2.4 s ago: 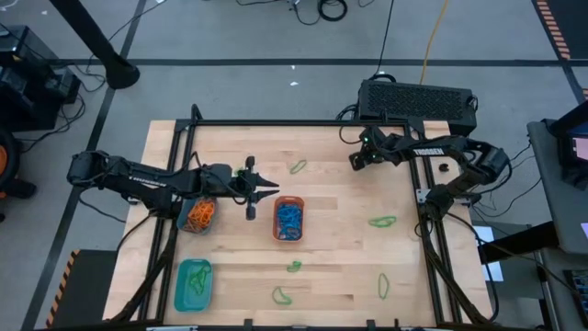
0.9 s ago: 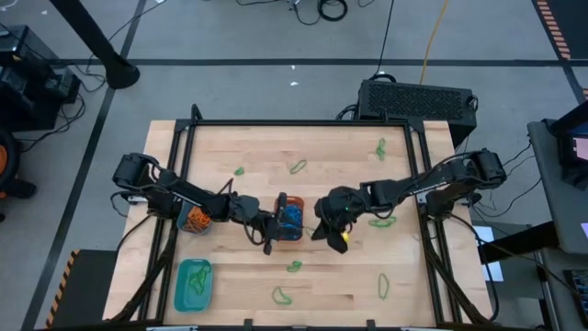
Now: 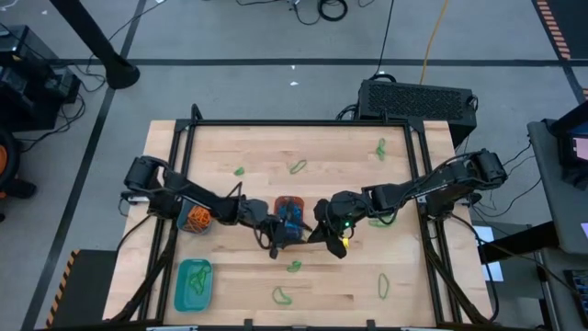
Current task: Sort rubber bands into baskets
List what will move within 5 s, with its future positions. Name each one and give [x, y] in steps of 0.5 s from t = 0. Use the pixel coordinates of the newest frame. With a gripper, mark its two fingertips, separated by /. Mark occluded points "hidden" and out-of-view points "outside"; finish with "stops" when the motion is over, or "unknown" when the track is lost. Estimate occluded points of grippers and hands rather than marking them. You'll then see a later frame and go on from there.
green rubber band: [307, 236] [306, 236] [305, 235] [304, 234] hidden [202, 275] [200, 275] stops
robot's left gripper: [312, 230]/[307, 242] [312, 231]/[309, 241] [310, 236]/[310, 236] [288, 243]/[288, 243] [224, 270]/[224, 270] [196, 275]/[196, 276] [191, 271]/[192, 274] [187, 269]/[188, 274] [234, 223]/[233, 230] [249, 197]/[249, 203] [253, 197]/[253, 204]
robot's right gripper: [308, 241]/[308, 241] [309, 241]/[309, 241] [309, 242]/[309, 240] [315, 238]/[314, 230] [316, 239]/[315, 231] [316, 239]/[314, 231] [316, 239]/[314, 230] [316, 237]/[314, 228] [331, 197]/[333, 189] [360, 160]/[365, 155] [380, 156]/[387, 152]

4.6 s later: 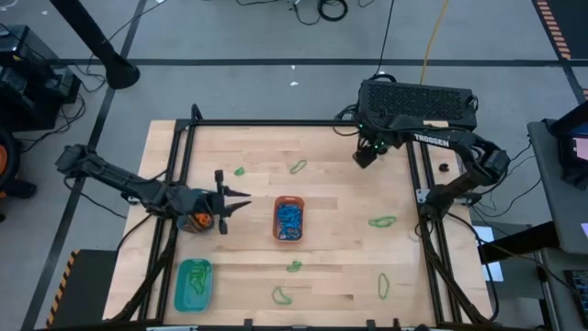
green rubber band: hidden hidden hidden hidden hidden hidden [320, 200] [307, 219] [301, 222] stops
robot's left gripper: [251, 196]/[252, 202] [253, 198]/[253, 205] [253, 198]/[253, 205] [253, 200]/[253, 206] [255, 204]/[254, 210] [266, 198]/[266, 205] [280, 199]/[281, 211] [301, 213]/[299, 227] [305, 214]/[303, 229] [305, 218]/[304, 225] [304, 222]/[304, 222]
robot's right gripper: [367, 156]/[373, 151] [379, 157]/[387, 154] [378, 159]/[384, 156] [380, 157]/[381, 157] [360, 164]/[360, 164] [343, 168]/[343, 168] [323, 201]/[323, 201] [310, 220]/[310, 220] [304, 222]/[304, 222] stops

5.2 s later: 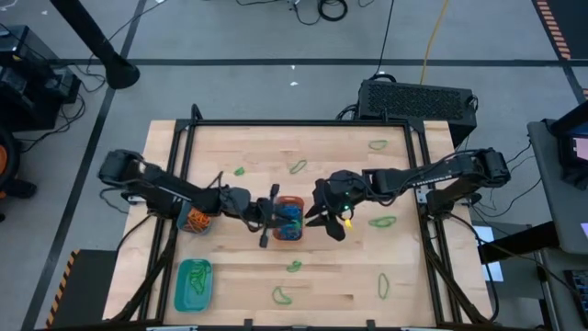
green rubber band: [296, 223] [243, 257] [200, 287] [198, 281] stops
robot's left gripper: [299, 222]/[299, 222] [246, 254]/[246, 254] [202, 281]/[202, 281] [187, 282]/[189, 284] [186, 280]/[189, 286] [212, 272]/[213, 277] [269, 254]/[267, 261] [298, 261]/[295, 268] [296, 264]/[294, 271] [298, 259]/[297, 263] [292, 267]/[292, 267]
robot's right gripper: [306, 225]/[305, 218] [312, 234]/[310, 225] [314, 238]/[311, 228] [315, 236]/[311, 226] [313, 233]/[309, 223] [316, 243]/[313, 233] [319, 248]/[318, 237] [324, 246]/[324, 236] stops

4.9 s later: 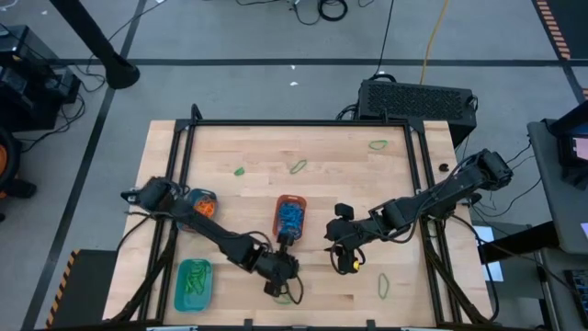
robot's left gripper: [297, 265]/[297, 266] [249, 275]/[249, 275] [198, 280]/[198, 280] [191, 275]/[191, 275] [191, 272]/[191, 277] [204, 264]/[205, 270] [240, 201]/[241, 207] [243, 167]/[245, 172] [240, 156]/[243, 164] [235, 161]/[241, 172] [238, 168]/[243, 178]
robot's right gripper: [326, 250]/[325, 239] [325, 250]/[325, 239] [325, 250]/[325, 239] [324, 250]/[324, 239] [324, 250]/[324, 239] [324, 250]/[324, 239] [323, 243]/[323, 232] [322, 240]/[321, 229] [321, 231]/[320, 220] stops

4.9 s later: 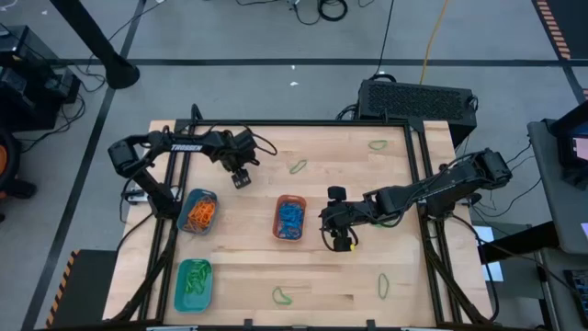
robot's left gripper: [238, 167]/[243, 177] [238, 175]/[239, 176] [238, 188]/[238, 188] [226, 227]/[226, 227] [206, 262]/[206, 263] [197, 283]/[198, 284] [192, 283]/[193, 286] [191, 281]/[193, 287] [194, 278]/[198, 286] [236, 243]/[236, 252] [256, 216]/[256, 226]
robot's right gripper: [320, 228]/[319, 217] [320, 228]/[320, 217] [321, 228]/[320, 217] [318, 226]/[317, 216] [317, 224]/[316, 213] [316, 223]/[316, 212] [317, 225]/[316, 214] [317, 225]/[316, 214] [317, 225]/[316, 214] [332, 228]/[333, 218] [369, 230]/[373, 221]

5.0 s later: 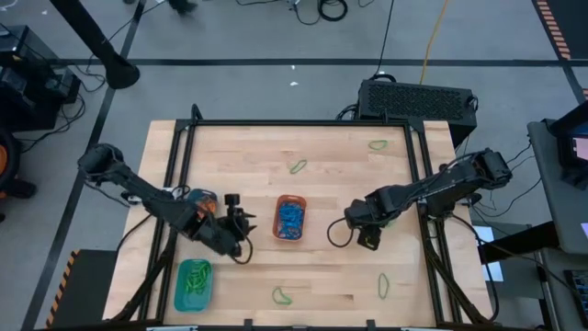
long green rubber band: [382, 222] [382, 222] [382, 222] [378, 222] [358, 226] [338, 230] [320, 232] [308, 232] [305, 234] [302, 237] [300, 238]
robot's left gripper: [256, 216]/[256, 226] [273, 217]/[271, 227] [275, 213]/[274, 223] [275, 217]/[273, 227] [275, 222]/[272, 232] [286, 226]/[283, 236] [307, 227]/[306, 238] [311, 229]/[310, 239] [311, 233]/[311, 234] [311, 234]/[311, 234] [286, 246]/[285, 246]
robot's right gripper: [369, 230]/[373, 221] [374, 226]/[377, 217] [372, 227]/[375, 218] [371, 223]/[371, 222] [366, 215]/[366, 215] [345, 219]/[345, 219] [313, 234]/[313, 234] [305, 227]/[305, 227] [305, 228]/[305, 228] [306, 230]/[306, 227] [315, 239]/[313, 226]

